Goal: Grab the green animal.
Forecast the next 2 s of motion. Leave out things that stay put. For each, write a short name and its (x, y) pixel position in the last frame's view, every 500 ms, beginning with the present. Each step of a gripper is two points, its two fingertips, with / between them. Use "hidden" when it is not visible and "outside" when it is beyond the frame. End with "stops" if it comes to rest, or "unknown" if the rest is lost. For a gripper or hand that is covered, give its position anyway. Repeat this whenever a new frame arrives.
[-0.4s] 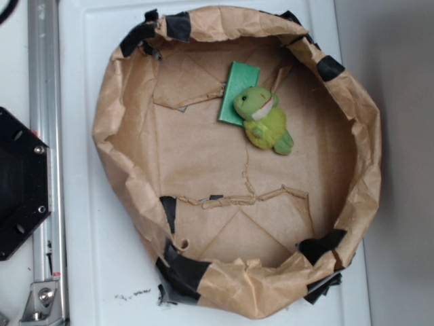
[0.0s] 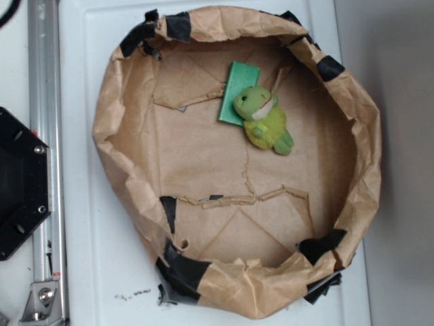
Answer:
robot's right gripper: outside (179, 93)/(171, 177) (249, 90)/(220, 148) (286, 75)/(254, 125) (286, 62)/(265, 101)

